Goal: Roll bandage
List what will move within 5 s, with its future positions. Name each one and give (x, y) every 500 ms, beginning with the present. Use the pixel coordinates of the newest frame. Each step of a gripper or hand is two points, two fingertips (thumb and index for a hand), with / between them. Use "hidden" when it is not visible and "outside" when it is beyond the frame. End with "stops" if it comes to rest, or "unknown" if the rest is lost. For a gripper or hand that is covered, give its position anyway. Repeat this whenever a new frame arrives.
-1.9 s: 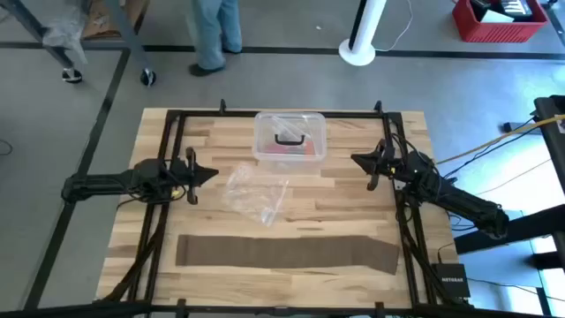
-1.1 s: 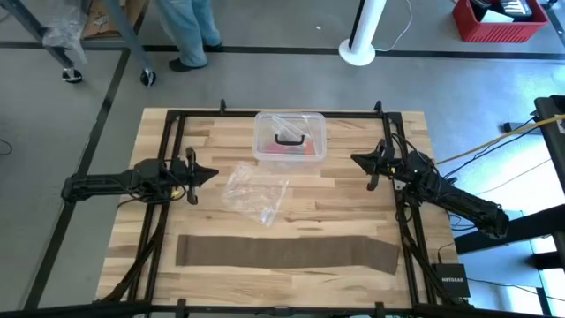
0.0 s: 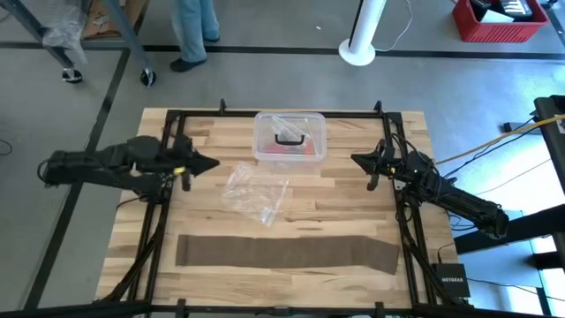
brown bandage: (288, 253) (288, 253) (288, 253) (288, 253) (288, 253) (288, 252) (294, 251) (304, 248) (315, 243) (325, 239) (327, 236)
hand on the left: outside outside outside outside outside (151, 8)/(147, 13) (182, 39)/(177, 45) (246, 66)/(243, 73) (318, 78)/(318, 84) (389, 90)/(394, 96) (486, 91)/(491, 96)
robot's left gripper: (224, 166)/(224, 166) (204, 208)/(204, 208) (192, 231)/(196, 232) (180, 251)/(189, 253) (176, 249)/(185, 252) (180, 248)/(184, 250) (186, 236)/(189, 238) (221, 209)/(223, 211) (263, 191)/(264, 195) (298, 182)/(298, 185) (302, 172)/(302, 175)
robot's right gripper: (351, 157)/(351, 156) (351, 157)/(351, 156) (351, 157)/(351, 156) (351, 157)/(351, 156) (351, 157)/(351, 156) (351, 157)/(351, 156) (351, 156)/(351, 155) (351, 157)/(351, 156) (351, 160)/(351, 159) (348, 171)/(347, 164) (323, 169)/(323, 163)

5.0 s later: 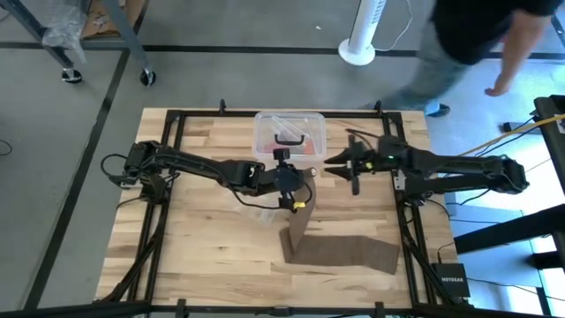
brown bandage: (327, 236) (327, 236) (327, 236) (327, 236) (330, 234) (336, 231) stops
robot's left gripper: (302, 172)/(302, 175) (300, 173)/(300, 176) (300, 171)/(300, 174) (299, 171)/(299, 174) (298, 167)/(299, 177) (288, 162)/(291, 176) (306, 168)/(309, 182) (307, 177)/(309, 191) (307, 172)/(310, 187) stops
robot's right gripper: (323, 169)/(323, 163) (311, 172)/(311, 166) (312, 174)/(312, 168) (309, 170)/(309, 169) (313, 168)/(313, 168) (340, 174)/(340, 174) (343, 181)/(343, 181) (346, 173)/(346, 173) (346, 174)/(346, 174) (340, 176)/(340, 176) (336, 173)/(336, 173)

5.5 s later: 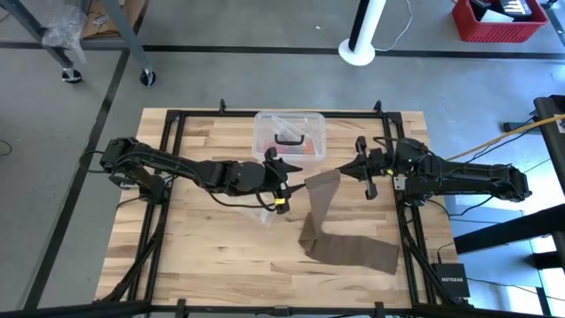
brown bandage: (338, 230) (337, 229) (343, 242) (345, 246) (345, 246) (345, 246) (345, 244) (340, 239) (339, 240) (334, 237) (331, 235)
robot's left gripper: (303, 168)/(306, 182) (300, 169)/(303, 182) (293, 171)/(296, 184) (286, 180)/(290, 192) (285, 194)/(289, 205) (283, 207)/(286, 220) (282, 208)/(285, 220) (282, 208)/(285, 220) (283, 208)/(286, 220) (299, 216)/(300, 229) (319, 216)/(323, 228)
robot's right gripper: (336, 172)/(336, 172) (335, 171)/(335, 171) (337, 169)/(337, 169) (342, 198)/(340, 192) (351, 243)/(345, 233) (349, 267)/(342, 256) (345, 256)/(338, 249) (341, 245)/(340, 244) (340, 244)/(340, 243) (329, 212)/(329, 211) (327, 208)/(327, 207)

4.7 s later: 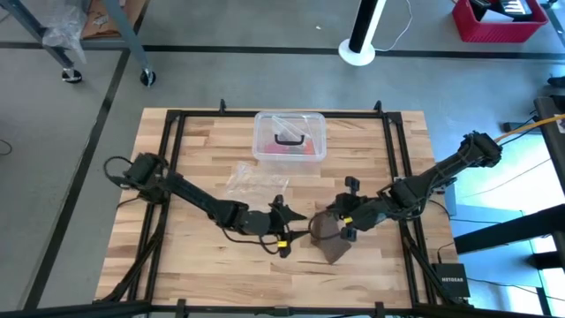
brown bandage: (331, 236) (330, 234) (321, 220) (310, 214) (311, 214) (311, 214) (311, 211) (312, 207) (312, 206) (312, 205) (319, 208)
robot's left gripper: (308, 219)/(310, 232) (321, 216)/(323, 225) (290, 220)/(290, 220) (276, 208)/(278, 219) (298, 194)/(301, 205) (309, 187)/(312, 198) (311, 182)/(314, 191) (312, 186)/(312, 187) (312, 186)/(312, 186) (313, 189)/(313, 189) (309, 191)/(309, 191)
robot's right gripper: (327, 210)/(327, 209) (326, 207)/(326, 207) (326, 205)/(326, 205) (320, 190)/(320, 190) (311, 188)/(311, 188) (310, 185)/(310, 185) (305, 182)/(305, 182) (304, 182)/(304, 182) (304, 184)/(304, 183) (316, 182)/(316, 174) (341, 201)/(340, 191)

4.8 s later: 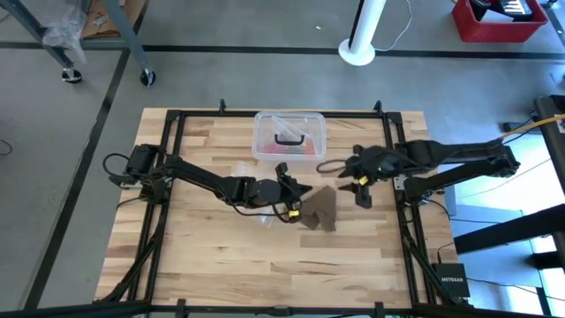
robot's left gripper: (312, 189)/(312, 189) (307, 205)/(307, 208) (305, 206)/(306, 215) (306, 202)/(307, 210) (303, 212)/(303, 212) (302, 214)/(302, 214) (297, 215)/(297, 215) (297, 215)/(297, 215) (296, 211)/(296, 211) (291, 208)/(291, 210) (303, 204)/(304, 215)
robot's right gripper: (340, 190)/(339, 180) (342, 229)/(340, 220) (336, 233)/(338, 225) (329, 227)/(333, 220) (330, 232)/(334, 225) (327, 223)/(331, 217) (326, 220)/(330, 213) (324, 221)/(327, 216) (326, 222)/(327, 219) (327, 225)/(329, 219) (327, 228)/(331, 219)

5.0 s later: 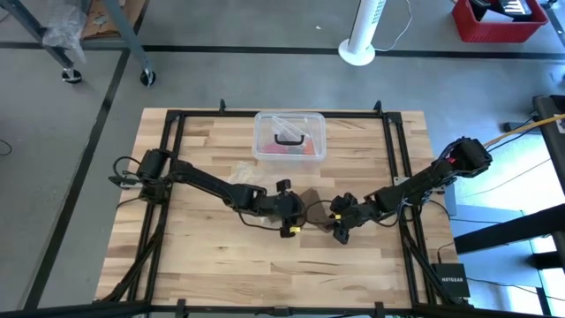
clear plastic bag: (255, 193) (255, 193) (255, 193) (252, 189) (247, 183) (245, 179) stops
robot's left gripper: (303, 204)/(304, 215) (302, 207)/(302, 217) (302, 205)/(302, 206) (289, 201)/(289, 201) (267, 198)/(267, 198) (267, 198)/(267, 198) (293, 195)/(295, 206) (312, 207)/(311, 219) (314, 204)/(314, 216) (301, 227)/(301, 227) (295, 225)/(295, 225)
robot's right gripper: (327, 228)/(331, 219) (327, 228)/(330, 219) (326, 226)/(329, 219) (328, 224)/(329, 220) (331, 231)/(332, 230) (337, 228)/(336, 227) (343, 223)/(342, 222) (341, 225)/(341, 223) (340, 222)/(339, 221) (338, 212)/(338, 211) (340, 207)/(340, 206)

